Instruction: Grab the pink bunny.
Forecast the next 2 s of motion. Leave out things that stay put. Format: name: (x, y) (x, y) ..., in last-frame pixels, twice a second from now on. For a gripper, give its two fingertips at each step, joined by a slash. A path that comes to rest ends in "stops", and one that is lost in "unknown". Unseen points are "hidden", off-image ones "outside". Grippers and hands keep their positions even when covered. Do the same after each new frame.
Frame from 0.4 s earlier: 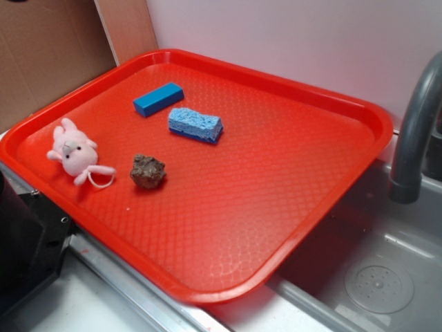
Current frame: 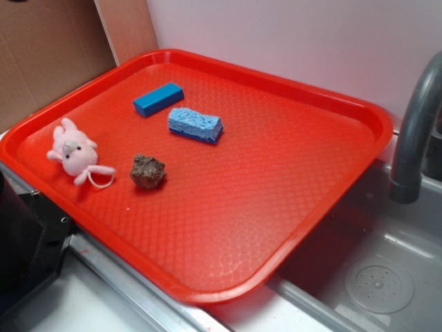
pink plush bunny: (77, 151) (77, 151) (76, 151) (73, 148) (61, 129)
robot's right gripper: outside/(28, 0) (9, 84)/(60, 78) (41, 131)/(96, 118) (55, 161)/(106, 152) (63, 150)/(103, 143)

